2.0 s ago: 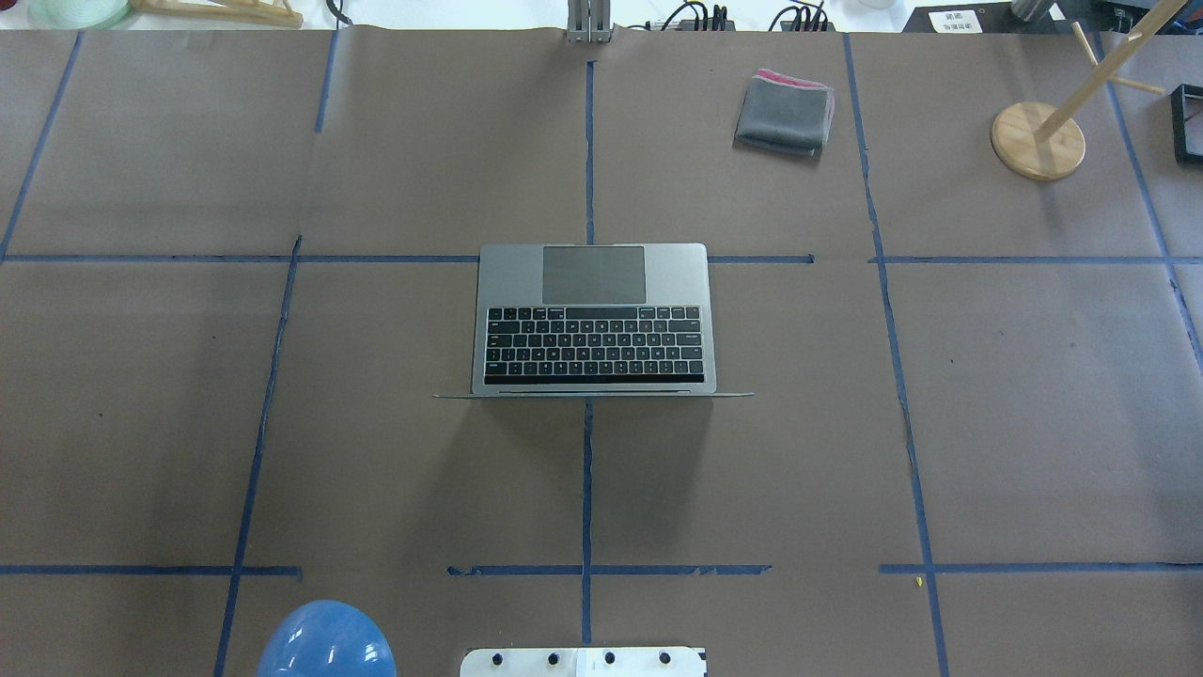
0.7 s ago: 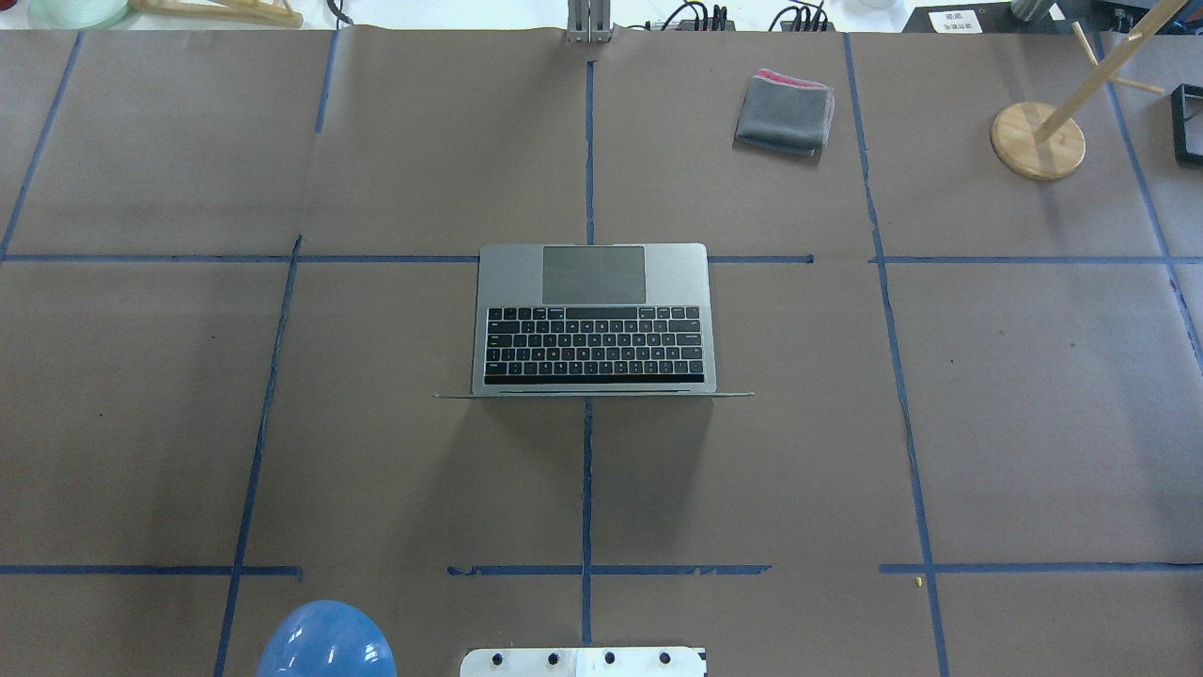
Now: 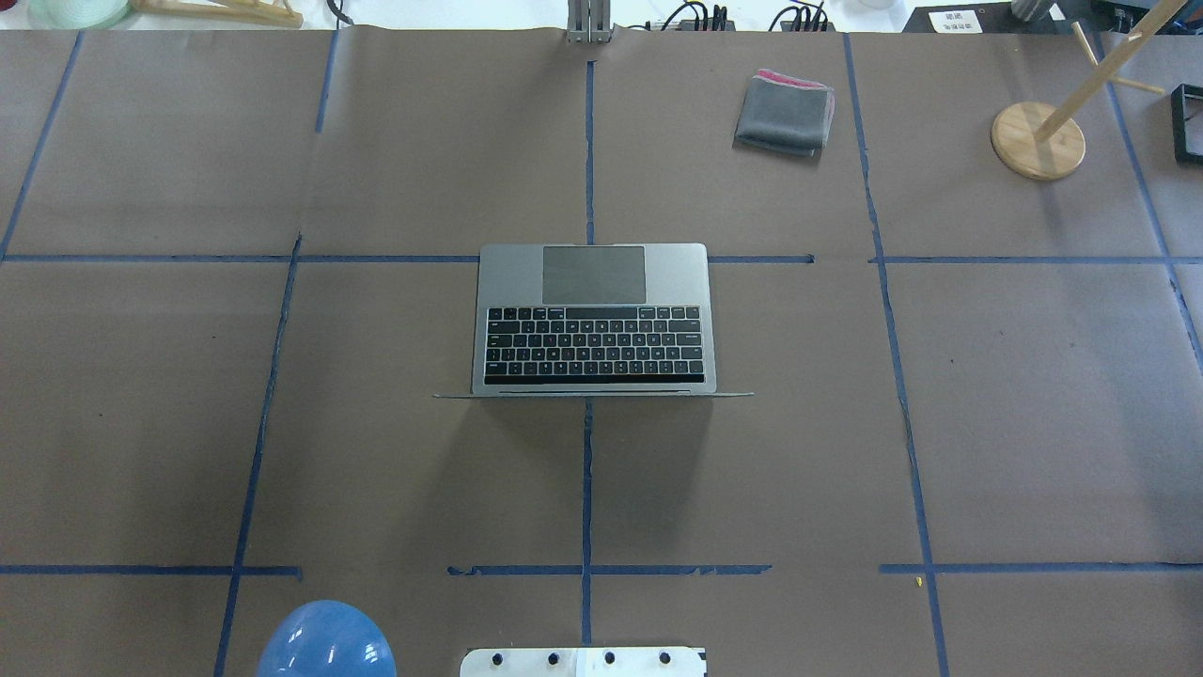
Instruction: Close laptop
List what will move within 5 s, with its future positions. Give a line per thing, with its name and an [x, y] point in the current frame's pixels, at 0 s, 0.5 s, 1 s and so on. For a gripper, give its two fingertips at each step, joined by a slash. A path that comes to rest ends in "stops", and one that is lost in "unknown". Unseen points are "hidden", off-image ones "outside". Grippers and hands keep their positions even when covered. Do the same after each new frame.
robot's left gripper: outside outside outside/[79, 220] [177, 283]/[240, 256] [336, 329]/[340, 328] [423, 417]/[424, 417] [463, 449]/[464, 449] [504, 452]/[504, 452] [514, 457]/[515, 456] [521, 439]/[521, 439] [512, 392]/[513, 392]
robot's right gripper: outside outside outside outside [1115, 256]/[1145, 267] [1025, 308]/[1025, 308] [853, 392]/[853, 392] [761, 453]/[761, 453] [699, 469]/[699, 469] [691, 465]/[691, 465] [681, 435]/[681, 435]

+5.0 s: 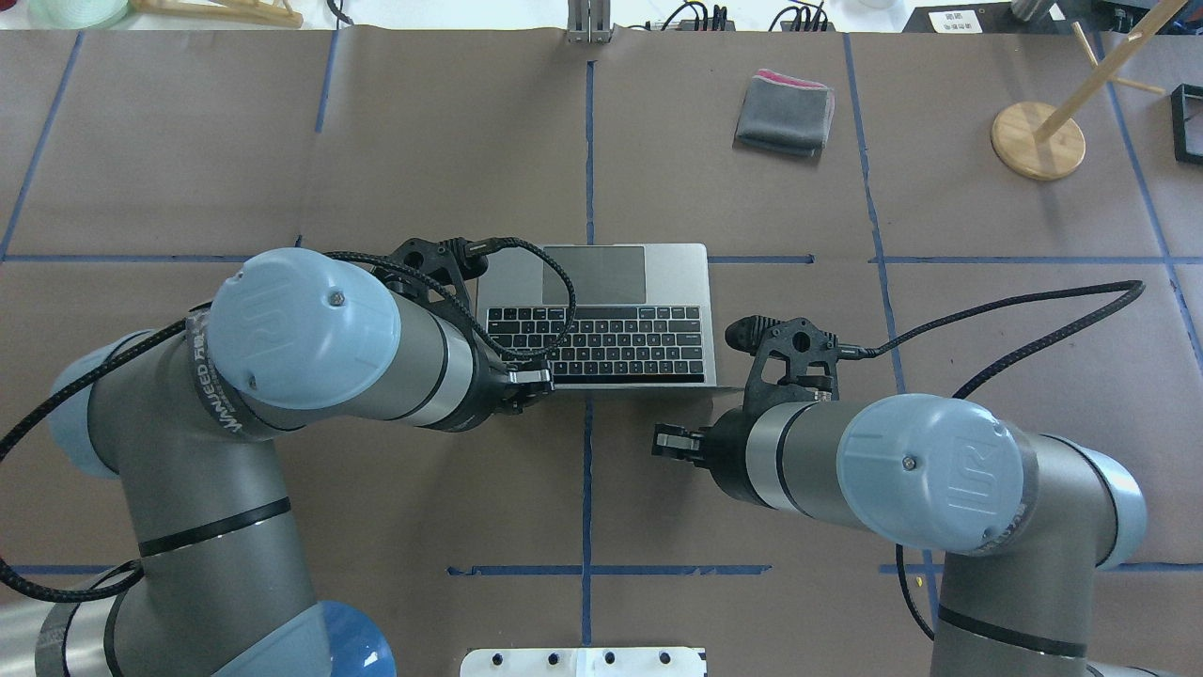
robot's left gripper: [511, 391]/[512, 390] [515, 338]/[515, 338] [522, 310]/[522, 310] [525, 295]/[526, 295] [525, 279]/[526, 279] [526, 262]/[527, 262] [527, 260]/[527, 260] [524, 264]/[525, 264] [523, 269]/[524, 268] [525, 275]/[526, 275] [524, 267]/[530, 265]
robot's right gripper: [681, 433]/[681, 433] [677, 354]/[677, 354] [671, 293]/[671, 293] [665, 277]/[665, 277] [667, 273]/[667, 273] [671, 268]/[671, 268] [659, 259]/[659, 259] [660, 240]/[661, 240] [655, 198]/[689, 211] [653, 169]/[718, 196] [665, 155]/[730, 185]

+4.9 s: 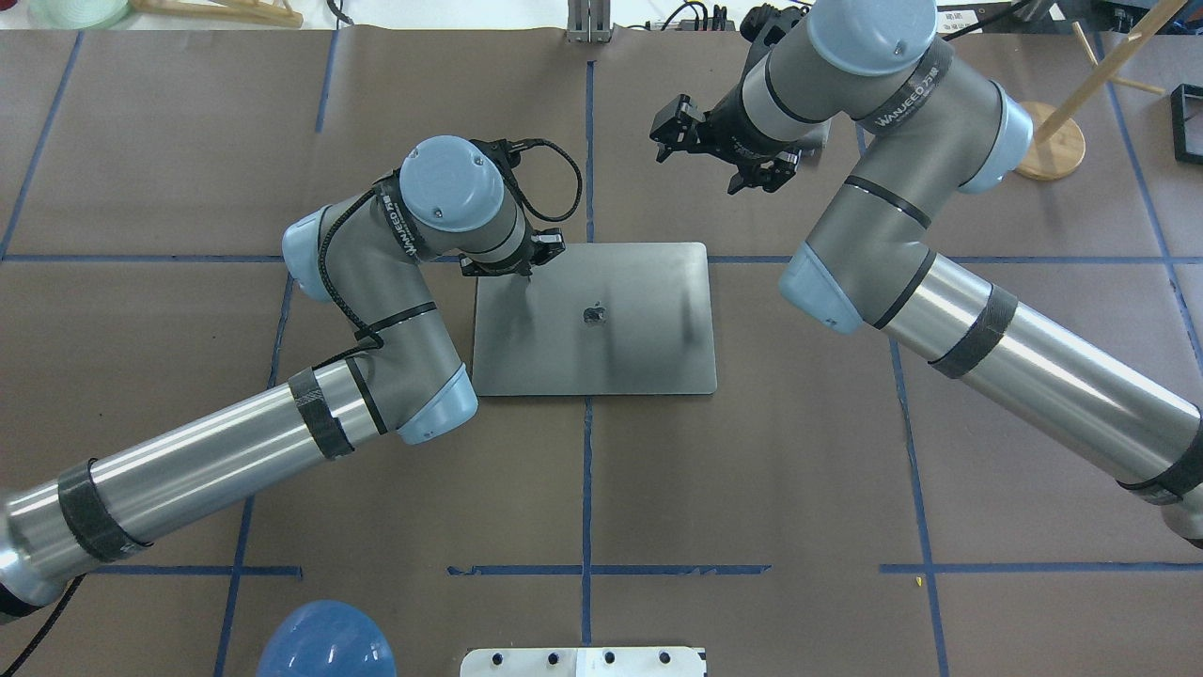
robot's left gripper: [526, 271]/[527, 270] [479, 245]/[525, 230] [330, 218]/[406, 208] [136, 190]/[222, 199] outside outside outside stops
robot's right gripper: [662, 159]/[726, 188] [701, 153]/[766, 183] [833, 184]/[912, 190] [1052, 244]/[1135, 232] outside outside outside outside outside outside outside

